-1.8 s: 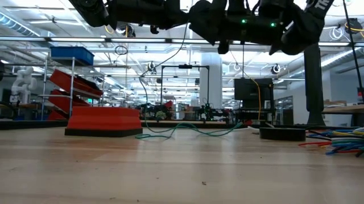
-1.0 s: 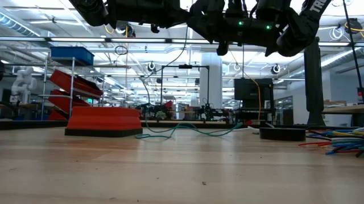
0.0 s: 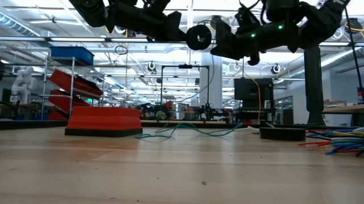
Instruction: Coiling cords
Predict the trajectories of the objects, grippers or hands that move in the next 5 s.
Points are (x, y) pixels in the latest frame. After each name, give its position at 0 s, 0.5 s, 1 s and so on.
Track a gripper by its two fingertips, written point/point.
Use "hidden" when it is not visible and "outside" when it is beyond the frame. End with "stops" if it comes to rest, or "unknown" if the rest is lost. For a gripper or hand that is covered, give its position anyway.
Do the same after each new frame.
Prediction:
black spool: (198, 37) (197, 40) (195, 42) (193, 47) (186, 63) (184, 52) (186, 47) (191, 46) (196, 41) (199, 36) (201, 35)
green cord: (187, 113) (189, 114) (192, 115) (194, 115) (199, 112) (199, 111) (197, 114) (195, 116) stops
robot's left gripper: (189, 39)/(189, 39) (183, 44)/(183, 44) (183, 37)/(183, 37) (184, 50)/(184, 50) (177, 61)/(177, 61) (174, 52)/(174, 52) (179, 46)/(179, 46) (181, 49)/(181, 49) (187, 44)/(187, 44) (190, 39)/(190, 39) (192, 39)/(192, 39)
robot's right gripper: (212, 52)/(212, 52) (204, 35)/(204, 35) (201, 66)/(201, 66) (216, 81)/(216, 81) (225, 51)/(225, 51) (210, 34)/(210, 34) (213, 66)/(213, 66) (221, 71)/(226, 70) (216, 50)/(221, 55) (210, 48)/(214, 52) (199, 45)/(202, 50)

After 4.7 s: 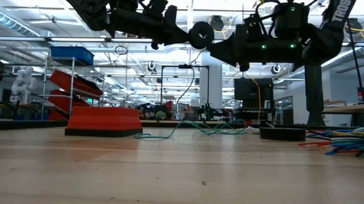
black spool: (201, 35) (202, 35) (201, 39) (194, 53) (189, 56) (187, 61) (184, 64) (183, 59) (189, 50) (192, 52) (197, 51)
green cord: (193, 115) (193, 115) (193, 115) (194, 116) (193, 116) (195, 116) (196, 114) (197, 112) (196, 117) (198, 119) (200, 118)
robot's left gripper: (191, 39)/(191, 39) (192, 39)/(192, 39) (192, 40)/(192, 40) (183, 56)/(183, 56) (181, 51)/(181, 51) (184, 53)/(184, 53) (174, 63)/(174, 63) (174, 56)/(174, 56) (181, 49)/(181, 49) (183, 52)/(183, 52) (188, 52)/(188, 52)
robot's right gripper: (206, 49)/(210, 54) (199, 48)/(201, 51) (202, 58)/(202, 58) (207, 59)/(207, 59) (191, 60)/(191, 60) (210, 81)/(210, 81) (211, 45)/(211, 45) (199, 39)/(199, 39) (208, 73)/(208, 73) (216, 79)/(222, 77) (211, 65)/(217, 63)

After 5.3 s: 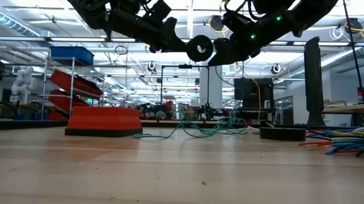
black spool: (200, 48) (197, 53) (195, 57) (193, 61) (191, 65) (188, 61) (187, 57) (190, 53) (193, 48) (196, 46) (197, 46)
robot's left gripper: (189, 50)/(189, 50) (186, 55)/(186, 55) (182, 55)/(182, 55) (187, 43)/(187, 43) (181, 64)/(181, 64) (172, 70)/(172, 70) (181, 51)/(181, 51) (182, 51)/(182, 51) (184, 50)/(184, 50) (187, 47)/(187, 47) (187, 48)/(187, 48)
robot's right gripper: (210, 65)/(215, 63) (210, 59)/(210, 59) (199, 38)/(199, 38) (208, 67)/(208, 67) (218, 64)/(218, 64) (202, 26)/(202, 26) (213, 62)/(213, 62) (220, 75)/(224, 76) (212, 62)/(218, 63) (203, 60)/(208, 62) (199, 66)/(204, 67)

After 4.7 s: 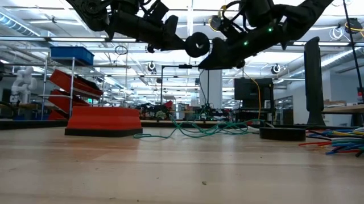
black spool: (197, 45) (197, 46) (195, 50) (191, 56) (191, 57) (192, 59) (187, 65) (187, 60) (189, 52) (191, 50) (193, 49)
robot's left gripper: (187, 47)/(187, 47) (187, 48)/(187, 48) (187, 51)/(187, 51) (180, 58)/(180, 58) (183, 51)/(183, 51) (182, 61)/(182, 61) (178, 66)/(178, 66) (179, 57)/(179, 57) (181, 53)/(181, 53) (182, 53)/(182, 53) (184, 51)/(184, 51)
robot's right gripper: (198, 67)/(204, 68) (201, 67)/(205, 67) (203, 64)/(203, 64) (203, 44)/(203, 44) (199, 65)/(199, 65) (215, 70)/(215, 70) (206, 34)/(206, 34) (200, 52)/(200, 52) (214, 80)/(216, 80) (218, 86)/(221, 87) (219, 53)/(225, 55)

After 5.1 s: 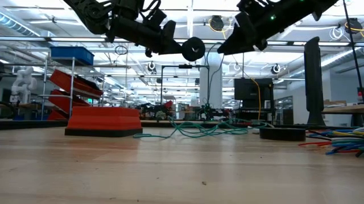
black spool: (193, 49) (193, 49) (194, 49) (196, 48) (196, 49) (194, 52) (191, 55) (191, 53) (192, 51) (188, 61) (185, 66)
robot's left gripper: (184, 51)/(184, 51) (184, 51)/(184, 51) (185, 52)/(185, 52) (186, 51)/(186, 51) (186, 51)/(186, 51) (187, 50)/(187, 50) (182, 58)/(182, 58) (181, 53)/(181, 53) (182, 51)/(182, 51) (181, 62)/(181, 62) (174, 67)/(174, 67)
robot's right gripper: (219, 52)/(224, 54) (254, 83)/(252, 86) (240, 58)/(244, 57) (212, 58)/(217, 58) (206, 61)/(209, 61) (209, 63)/(210, 63) (209, 54)/(209, 54) (203, 52)/(203, 52) (207, 59)/(207, 59) (220, 66)/(220, 66) (207, 38)/(207, 38)

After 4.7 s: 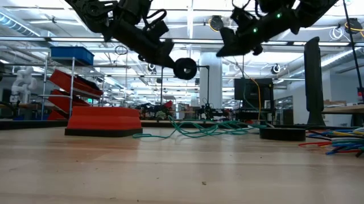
black spool: (185, 69) (185, 64) (188, 58) (191, 56) (193, 54) (194, 54) (194, 55) (194, 57) (193, 59) (193, 61) (192, 62)
robot's left gripper: (176, 67)/(176, 67) (175, 63)/(175, 63) (179, 58)/(179, 58) (181, 58)/(181, 58) (184, 55)/(184, 55) (184, 55)/(184, 55) (182, 59)/(182, 59) (183, 61)/(183, 61) (184, 60)/(184, 60) (183, 65)/(183, 65) (179, 69)/(179, 69)
robot's right gripper: (217, 55)/(217, 55) (208, 47)/(208, 47) (223, 74)/(225, 75) (211, 58)/(216, 58) (200, 69)/(205, 69) (202, 71)/(204, 71) (207, 61)/(208, 61) (194, 49)/(194, 49) (204, 83)/(204, 83) (216, 83)/(216, 83) (202, 61)/(202, 61)

